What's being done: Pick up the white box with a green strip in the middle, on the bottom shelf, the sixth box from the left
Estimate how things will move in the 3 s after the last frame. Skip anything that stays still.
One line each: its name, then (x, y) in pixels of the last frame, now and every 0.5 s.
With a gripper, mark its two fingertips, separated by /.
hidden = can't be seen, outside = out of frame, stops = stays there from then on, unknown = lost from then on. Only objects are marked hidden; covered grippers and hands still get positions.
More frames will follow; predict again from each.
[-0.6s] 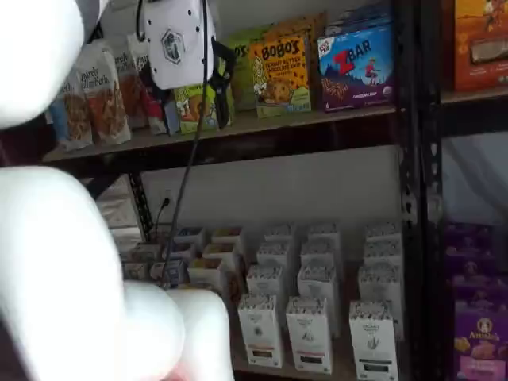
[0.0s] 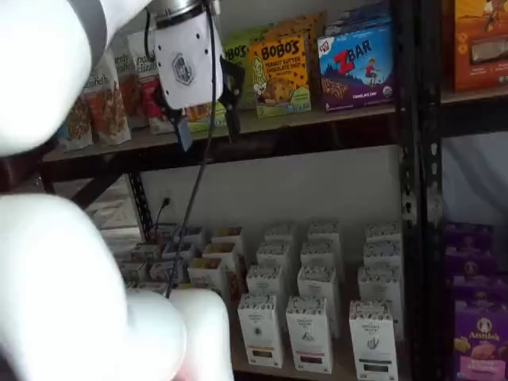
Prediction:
gripper: (189, 142)/(233, 134) (214, 186)/(255, 180) (233, 230)/(272, 227) (255, 274)/(291, 272) (274, 298)/(309, 297) (290, 317)/(324, 317) (300, 323)/(333, 322)

